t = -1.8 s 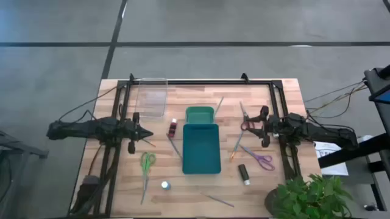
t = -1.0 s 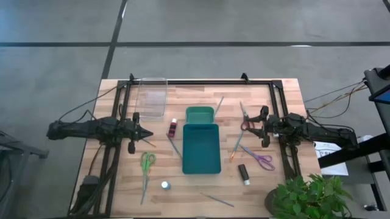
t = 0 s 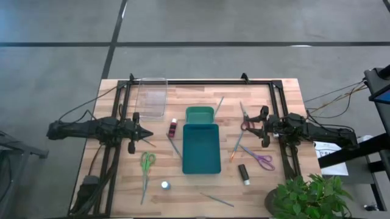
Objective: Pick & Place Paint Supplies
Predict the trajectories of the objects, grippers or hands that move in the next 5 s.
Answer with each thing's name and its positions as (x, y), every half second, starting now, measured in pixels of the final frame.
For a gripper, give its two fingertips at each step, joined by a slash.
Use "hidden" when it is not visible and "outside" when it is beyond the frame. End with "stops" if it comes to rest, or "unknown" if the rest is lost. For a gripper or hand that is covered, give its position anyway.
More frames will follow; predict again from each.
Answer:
robot's left gripper: (153, 134)/(153, 135) (153, 134)/(153, 135) (153, 134)/(153, 135) (153, 134)/(153, 135) (153, 134)/(153, 135) (150, 126)/(150, 127) (148, 123)/(148, 123) (135, 101)/(133, 105) (127, 87)/(126, 97) (137, 86)/(139, 97) (137, 86)/(139, 97)
robot's right gripper: (245, 128)/(245, 120) (245, 128)/(245, 120) (245, 128)/(245, 120) (252, 117)/(249, 114) (253, 112)/(250, 111) (256, 109)/(253, 107) (257, 108)/(254, 105) (275, 95)/(269, 93) (262, 93)/(265, 89) (247, 114)/(252, 109) (265, 128)/(272, 125)

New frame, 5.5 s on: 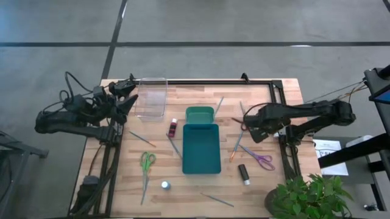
brown paint bottle with white cap: (274, 128) (274, 128) (274, 128) (274, 129) (271, 126) (258, 113) (246, 101) (230, 80) (216, 70) (207, 72) (203, 73)
robot's left gripper: (136, 86)/(139, 96) (136, 85)/(138, 95) (136, 85)/(138, 95) (136, 86)/(138, 95) (136, 86)/(138, 95) (136, 86)/(138, 95) (145, 88)/(148, 97) (174, 80)/(183, 89) (191, 77)/(203, 88) stops
robot's right gripper: (267, 134)/(274, 130) (267, 130)/(273, 125) (267, 123)/(274, 121) (268, 125)/(275, 124) (266, 126)/(273, 124) (265, 123)/(269, 123) (244, 97)/(247, 98) (233, 68)/(233, 69) (218, 61)/(217, 61) (205, 63)/(204, 63) (207, 64)/(205, 64)

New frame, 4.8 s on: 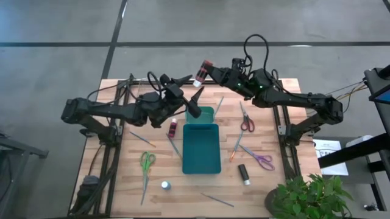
brown paint bottle with white cap: (203, 74) (203, 73) (203, 73) (203, 73) (202, 74) (202, 75) (201, 76) (200, 81) (198, 95) (197, 106) (197, 107)
robot's left gripper: (192, 75)/(204, 87) (195, 78)/(202, 85) (197, 80)/(203, 86) (196, 79)/(201, 84) (195, 78)/(199, 83) (193, 78)/(198, 82) (193, 79)/(198, 84) (193, 85)/(197, 90) (191, 99)/(194, 104) (188, 112)/(190, 117) (190, 110)/(191, 115)
robot's right gripper: (206, 65)/(204, 65) (207, 64)/(205, 64) (207, 65)/(205, 65) (206, 66)/(204, 66) (205, 69)/(203, 69) (204, 73)/(202, 73) (206, 74)/(202, 72) (208, 73)/(203, 70) (211, 71)/(207, 66) (207, 88)/(207, 79) (198, 101)/(199, 91)

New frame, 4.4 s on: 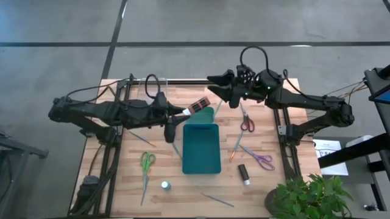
brown paint bottle with white cap: (197, 106) (197, 107) (197, 107) (197, 107) (197, 107) (196, 106) (195, 104) (195, 102) (194, 101) (192, 99) (190, 97)
robot's left gripper: (188, 111)/(189, 116) (189, 110)/(191, 115) (188, 107)/(190, 113) (188, 110)/(190, 116) (189, 109)/(190, 114) (189, 105)/(191, 110) (189, 102)/(191, 107) (189, 97)/(191, 103) (188, 92)/(190, 97) (188, 86)/(190, 91) (189, 84)/(192, 89)
robot's right gripper: (208, 86)/(207, 78) (200, 100)/(200, 91) stops

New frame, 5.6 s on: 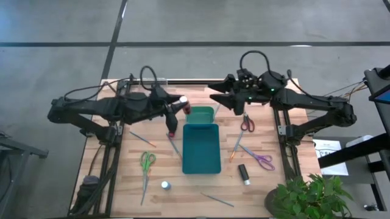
brown paint bottle with white cap: (185, 105) (189, 112) (193, 112) stops
robot's left gripper: (185, 97)/(188, 102) (189, 106)/(192, 110) (194, 106)/(197, 110) (195, 103)/(198, 106) (193, 104)/(196, 107) (192, 106)/(195, 109) (193, 106)/(197, 109) (194, 108)/(197, 112) (194, 108)/(197, 111) (192, 107)/(197, 112) (192, 105)/(198, 110)
robot's right gripper: (211, 95)/(209, 85) (226, 91)/(222, 81) (225, 92)/(221, 83) (226, 91)/(221, 82) (230, 88)/(224, 79) stops

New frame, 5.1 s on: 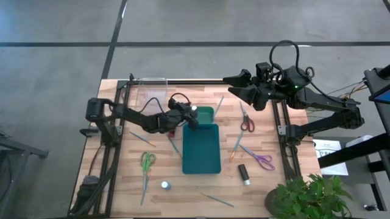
robot's left gripper: (191, 103)/(198, 109) (173, 104)/(180, 109) (173, 119)/(174, 129) (162, 151)/(166, 159) (165, 141)/(173, 146) (164, 131)/(172, 134) (165, 132)/(174, 135) stops
robot's right gripper: (228, 88)/(223, 79) (231, 87)/(225, 77) (236, 84)/(228, 73) (237, 93)/(228, 81) (236, 96)/(226, 86) (236, 97)/(226, 87) (236, 95)/(226, 86) stops

